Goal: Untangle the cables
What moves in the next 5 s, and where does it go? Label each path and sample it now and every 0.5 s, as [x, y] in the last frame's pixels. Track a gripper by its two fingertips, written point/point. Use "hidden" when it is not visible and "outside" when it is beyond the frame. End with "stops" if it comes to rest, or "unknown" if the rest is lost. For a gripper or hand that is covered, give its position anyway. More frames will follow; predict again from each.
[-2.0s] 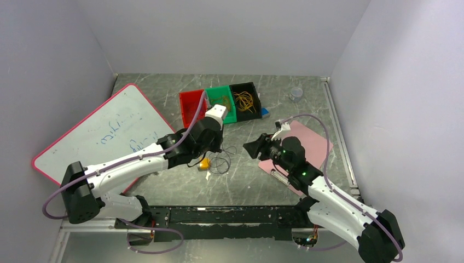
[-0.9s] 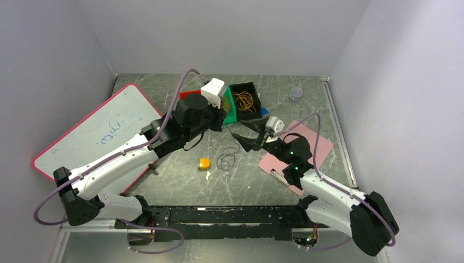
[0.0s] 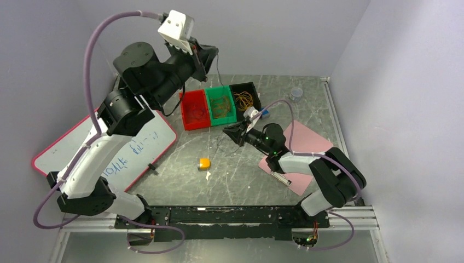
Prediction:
thin dark purple cable: [225, 121] [223, 106] [219, 106] [218, 113] [219, 127] [219, 129] [217, 132] [215, 121] [204, 110] [199, 106] [198, 106]
robot's left gripper: [217, 48]/[218, 48] [204, 17]/[204, 17] outside [183, 33]/[183, 33] [175, 77]/[175, 77] [169, 101]/[169, 101] [172, 113]/[172, 113] [179, 110]/[179, 110] [182, 89]/[182, 89] [184, 94]/[185, 94] [180, 91]/[186, 90]
robot's right gripper: [223, 129]/[224, 128] [225, 141]/[226, 140] [229, 148]/[229, 148] [234, 136]/[234, 136] [247, 130]/[247, 130] [250, 121]/[250, 121] [243, 118]/[243, 118] [232, 110]/[232, 110] [221, 89]/[221, 89] [209, 86]/[209, 86] [206, 87]/[206, 87]

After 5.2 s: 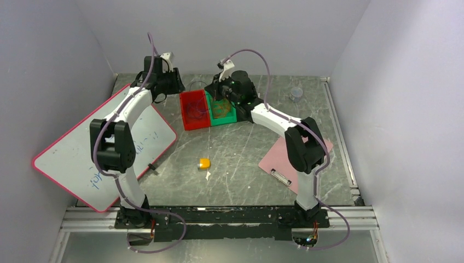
robot's left gripper: [178, 89]/[185, 89] [154, 92]/[163, 90] [150, 93]/[160, 91] stops
robot's right gripper: [206, 88]/[206, 88] [201, 89]/[201, 89] [198, 96]/[198, 96] [191, 101]/[196, 97] [190, 96]/[196, 92] [179, 104]/[185, 100] [181, 114]/[187, 110] [181, 111]/[185, 109] [183, 110]/[183, 110] [189, 111]/[189, 111] [188, 111]/[191, 110]

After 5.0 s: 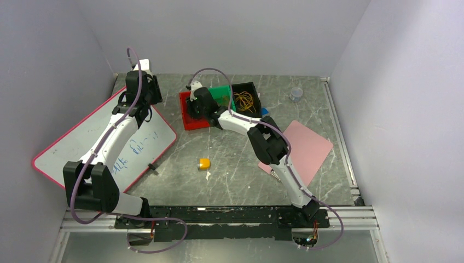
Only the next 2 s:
robot's left gripper: [150, 93]/[158, 92] [150, 93]/[159, 92] [147, 92]/[157, 91] [150, 98]/[163, 96] [145, 129]/[165, 125]
robot's right gripper: [187, 111]/[191, 109] [183, 98]/[191, 94] [209, 101]/[221, 96] [252, 121]/[275, 120] [269, 139]/[290, 143]

